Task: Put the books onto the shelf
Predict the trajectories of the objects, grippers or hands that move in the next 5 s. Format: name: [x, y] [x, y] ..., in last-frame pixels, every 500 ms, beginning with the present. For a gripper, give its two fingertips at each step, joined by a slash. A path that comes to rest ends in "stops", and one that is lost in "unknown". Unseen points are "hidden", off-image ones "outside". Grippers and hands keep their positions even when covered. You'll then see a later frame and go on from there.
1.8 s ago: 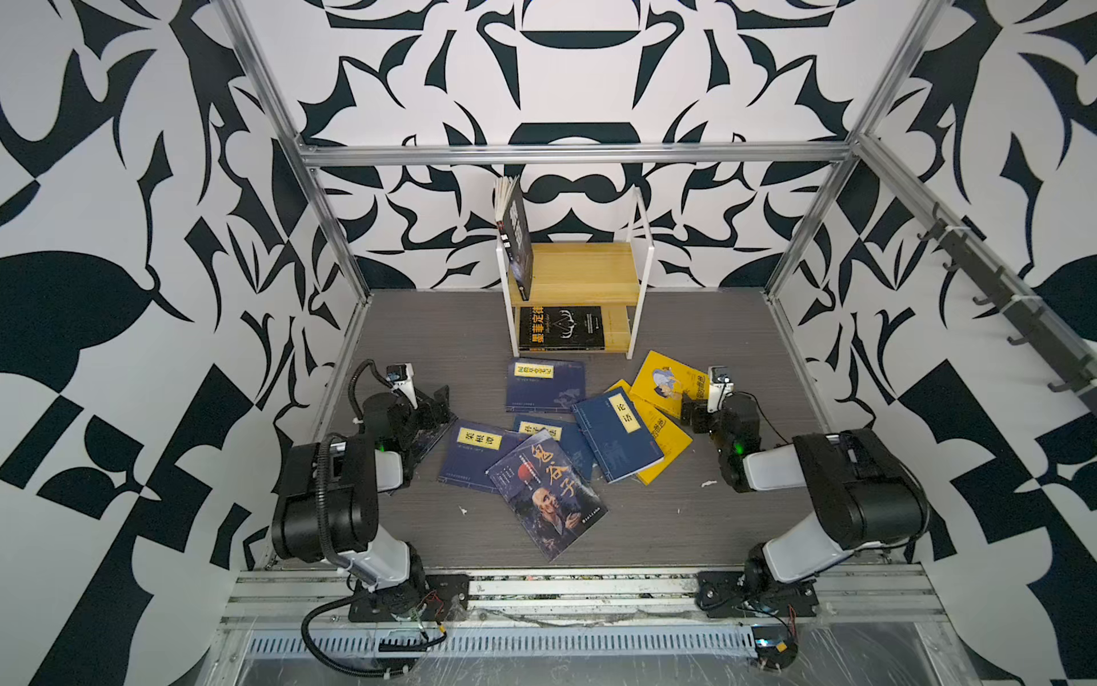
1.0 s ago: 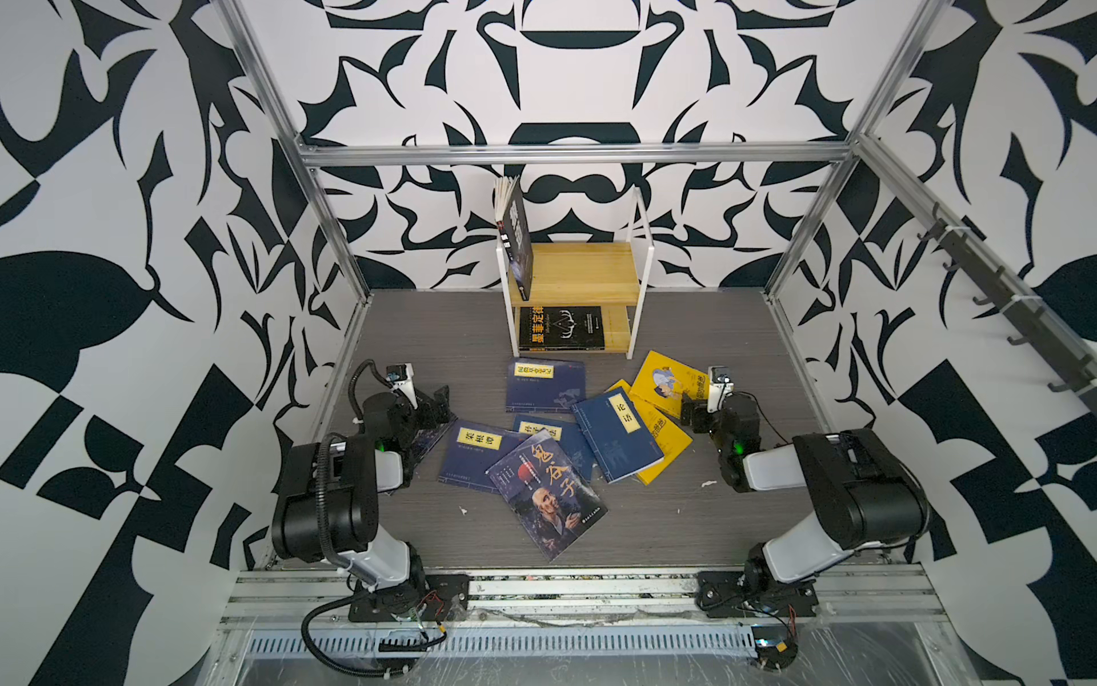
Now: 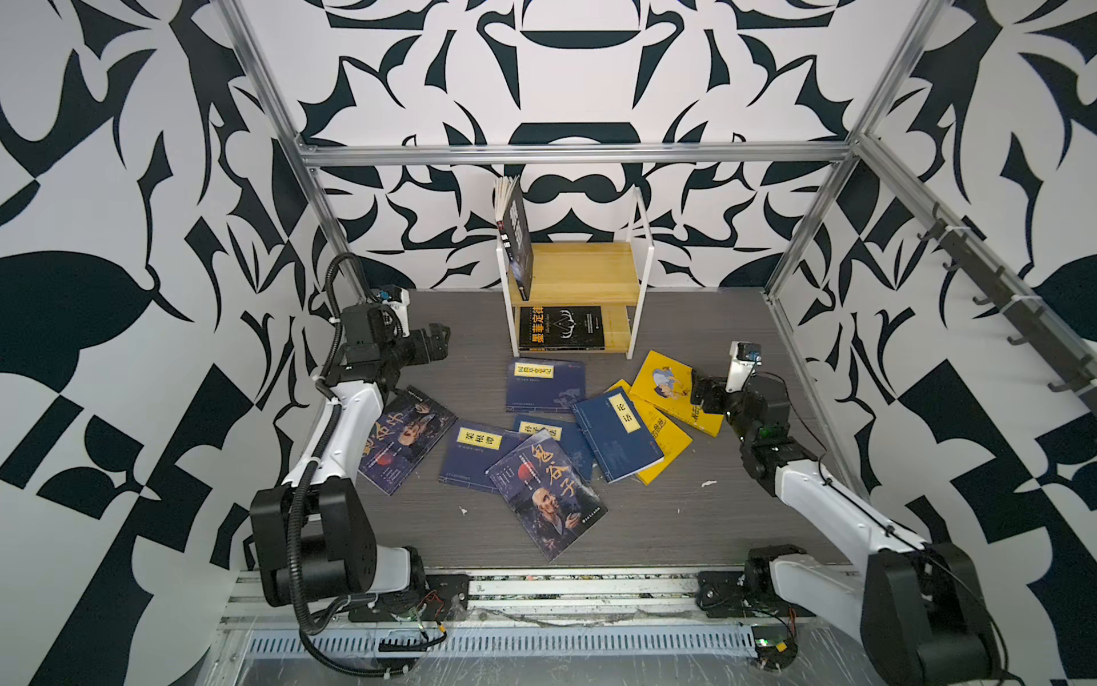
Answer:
purple book with man's portrait: [547, 492] [547, 492] [546, 492] [545, 491] [543, 490] [544, 481] [545, 475] [542, 461] [540, 442] stops
robot's left gripper: [406, 337]/[446, 332] [462, 380]/[495, 389] [501, 416]/[528, 427] [514, 430]/[538, 441] [522, 441]/[541, 449] [532, 431]/[535, 432] [537, 427]/[538, 427] [528, 420]/[529, 421] [511, 404]/[511, 404] stops
robot's right gripper: [694, 369]/[734, 372] [600, 436]/[627, 414] [584, 522]/[594, 480] [594, 549]/[591, 504] [576, 532]/[576, 488] [575, 523]/[576, 480] [574, 518]/[574, 475] [580, 510]/[582, 468] [555, 480]/[568, 436] [509, 476]/[526, 437] [526, 466]/[540, 441]

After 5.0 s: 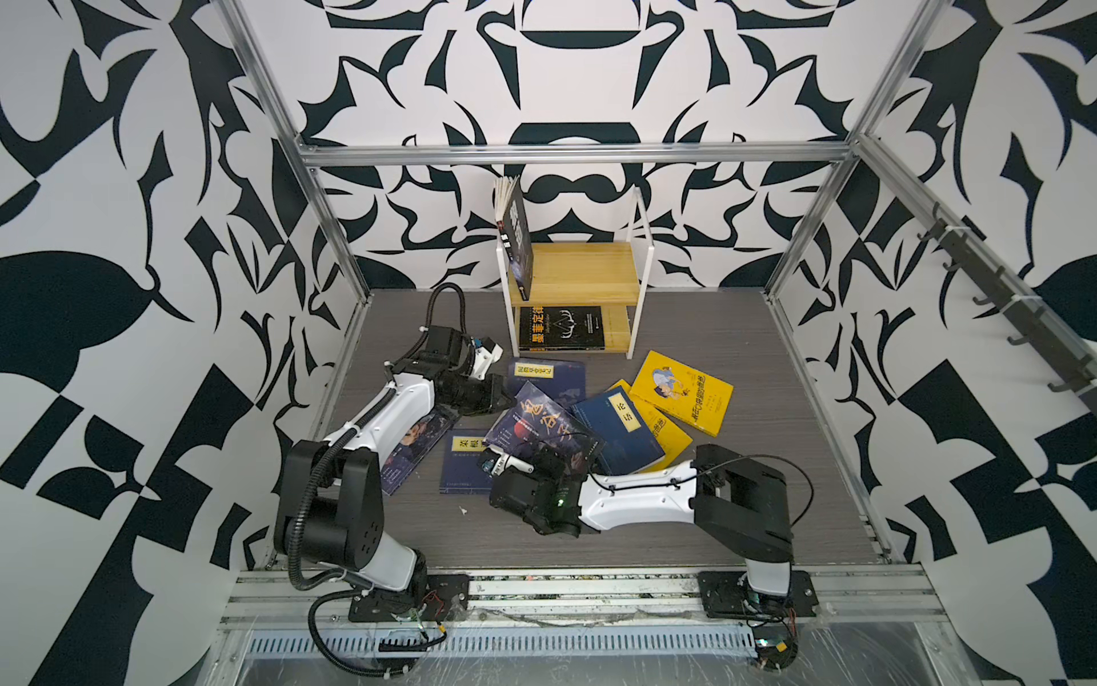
purple book with man's portrait: [540, 436] [543, 434] [545, 428] [537, 414] [532, 405] [531, 399] [544, 384] [563, 354] [574, 305] [561, 254] [557, 239]
robot's left gripper: [514, 403]/[514, 403] [496, 399]/[519, 395] [486, 400]/[513, 388] [498, 396]/[512, 385] [502, 389]/[504, 387] [498, 383]/[500, 381] [474, 379]/[494, 359] [423, 348]/[458, 336] [392, 371]/[427, 352] [391, 365]/[434, 362] [406, 350]/[450, 355]
robot's right gripper: [524, 467]/[539, 439] [542, 456]/[543, 454] [545, 439]/[546, 437] [537, 423]/[539, 421] [526, 428]/[547, 407] [521, 406]/[545, 393] [543, 394]/[546, 392] [571, 371]/[575, 370] [582, 319]/[586, 318] [568, 258]/[571, 257] [565, 236]/[569, 236]

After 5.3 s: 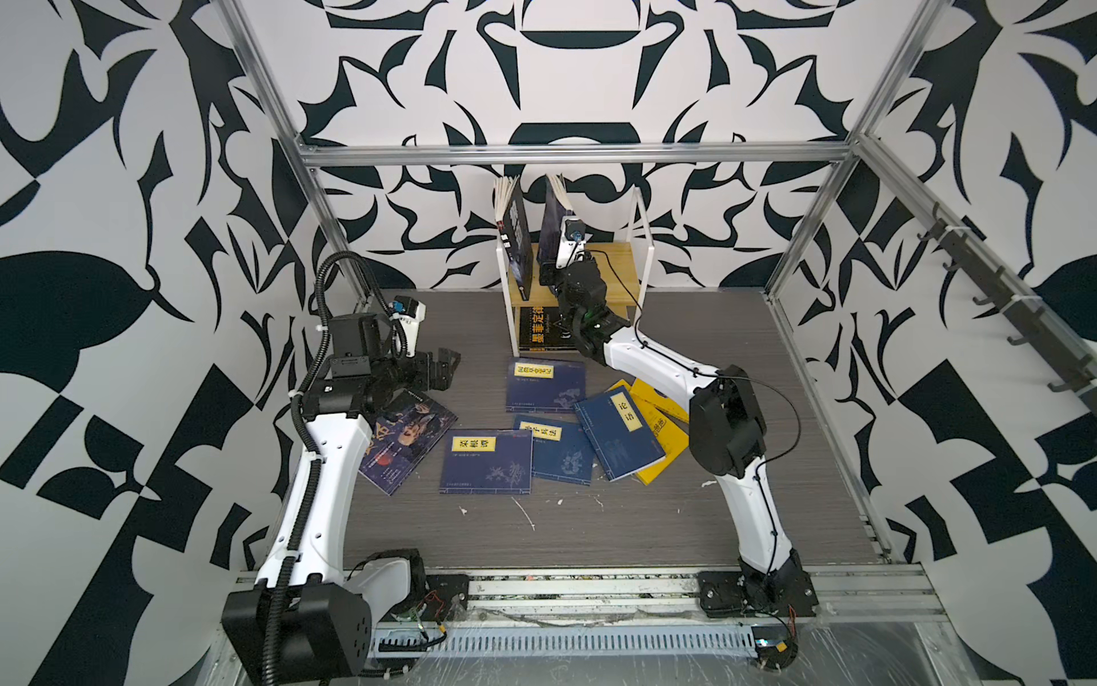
purple book with man's portrait: [555, 232] [545, 232] [542, 233] [539, 236] [536, 237] [530, 238] stops
robot's right gripper: [556, 236]/[560, 236] [548, 238]/[551, 237] [539, 239]/[549, 238] [539, 267]/[552, 264] [532, 272]/[545, 267] [520, 295]/[541, 284] [546, 304]/[563, 295] [568, 284]/[569, 284] [557, 288]/[558, 288] [548, 281]/[548, 281] [545, 277]/[545, 277]

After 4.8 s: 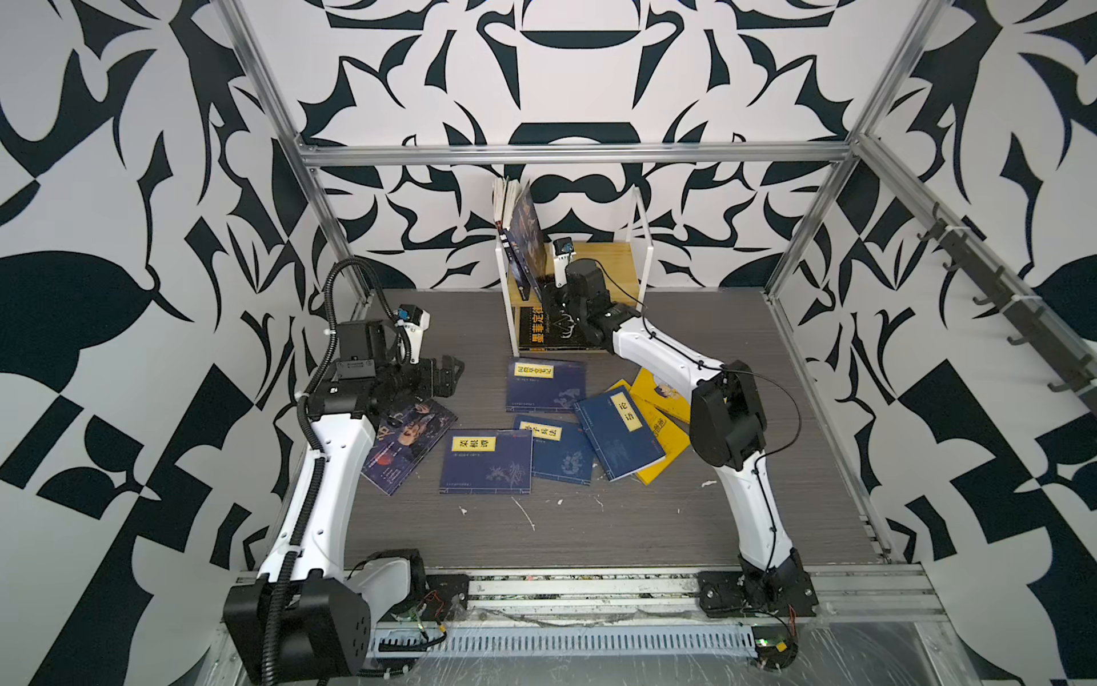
robot's left gripper: [419, 361]/[461, 366] [418, 361]/[460, 366] [417, 361]/[460, 366] [417, 361]/[460, 366] [418, 361]/[460, 366] [411, 361]/[454, 362] [361, 381]/[404, 362] [367, 392]/[402, 368] [333, 427]/[359, 390] [330, 459]/[344, 418] [349, 468]/[367, 431]
robot's right gripper: [546, 278]/[546, 278] [542, 275]/[543, 275] [538, 272]/[539, 272] [537, 273]/[541, 272] [528, 267]/[563, 244] [531, 291]/[560, 262] [526, 340]/[552, 310] [527, 407]/[555, 382] [515, 432]/[546, 414] [470, 405]/[501, 394] [449, 407]/[477, 402]

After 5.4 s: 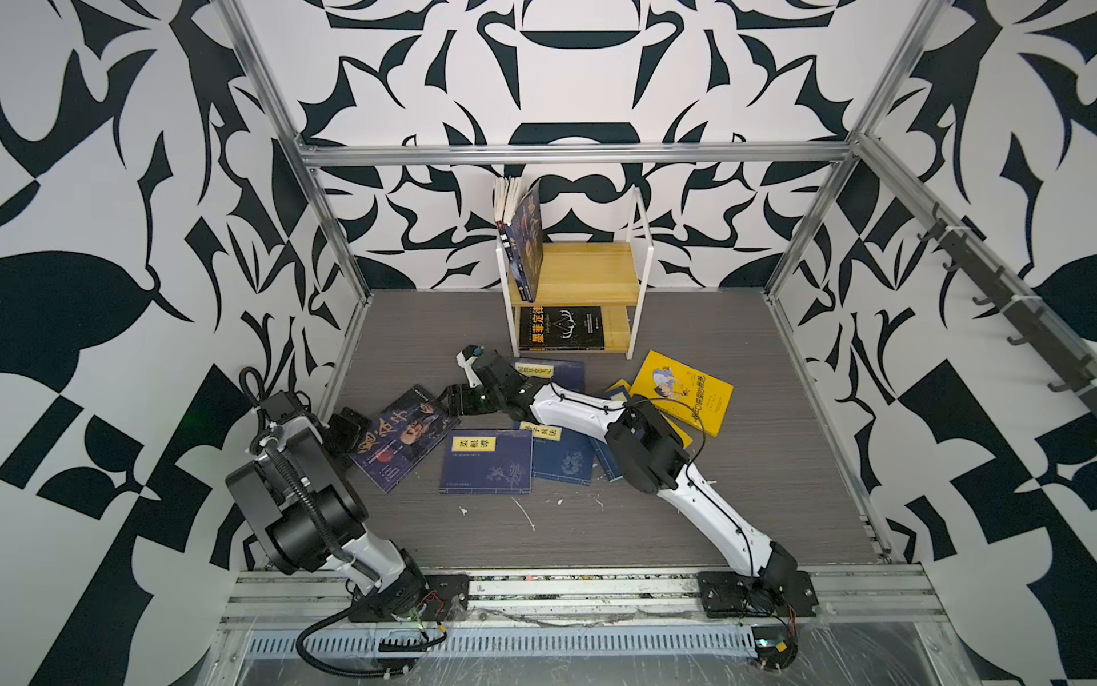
dark purple illustrated book: [401, 437] [410, 423] [417, 413] [426, 406] [435, 406] [438, 404] [439, 403] [440, 402] [438, 396] [444, 389] [483, 384]
robot's left gripper: [352, 461]/[371, 426] [374, 436]/[388, 411] [391, 413]/[397, 403] [401, 406]/[403, 402] [411, 403]/[413, 399] [412, 399]/[415, 395] [414, 398]/[416, 394] [415, 398]/[417, 394] [400, 403]/[415, 380] [358, 413]/[383, 379] [339, 377]/[373, 349]
robot's right gripper: [436, 405]/[460, 403] [441, 398]/[462, 398] [443, 396]/[464, 396] [452, 401]/[473, 400] [468, 403]/[495, 399] [479, 410]/[507, 400] [459, 443]/[480, 409] [456, 429]/[469, 398] [463, 407]/[463, 406] [468, 398]/[468, 397] [511, 388]/[511, 387]

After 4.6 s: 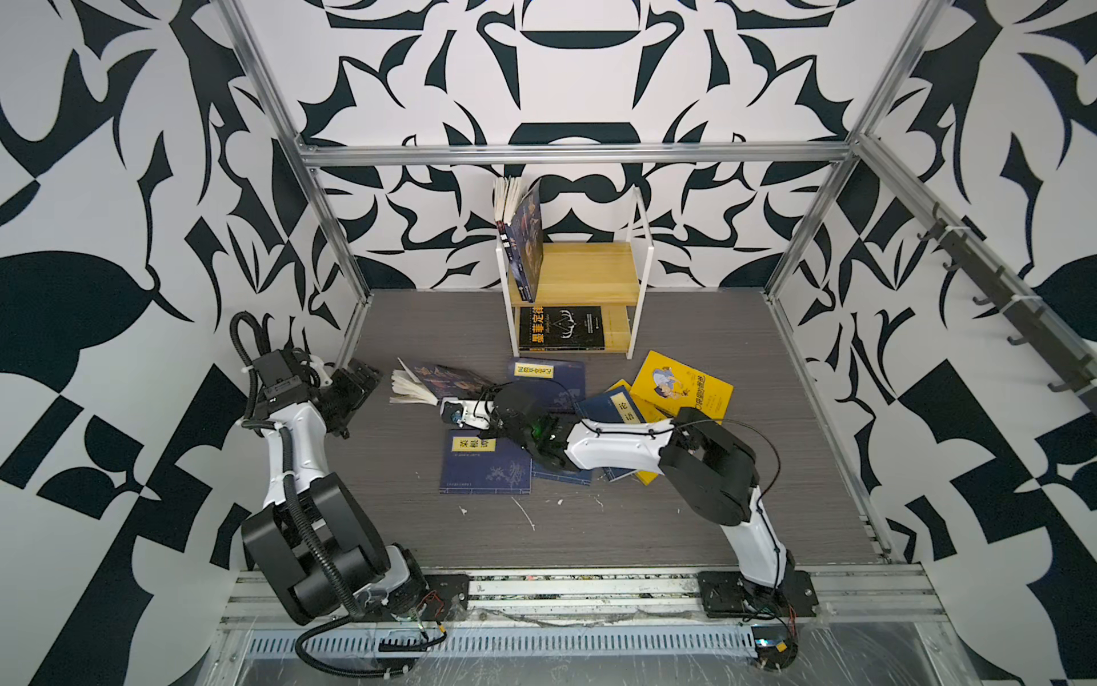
dark purple illustrated book: [446, 388] [495, 380] [548, 360] [574, 346] [575, 333] [574, 329] [569, 337] [564, 328] stops
robot's left gripper: [353, 407]/[380, 374] [351, 372]/[387, 347] [396, 392]/[432, 376] [411, 393]/[447, 384] stops
robot's right gripper: [472, 393]/[472, 392] [523, 388]/[523, 387] [572, 369]/[572, 368] [583, 355]/[583, 354] [582, 332]/[582, 331] [573, 332]/[573, 331] [573, 355]/[573, 354] [567, 339]/[567, 338] [562, 344]/[563, 335] [563, 356]/[565, 337] [576, 357]/[578, 345]

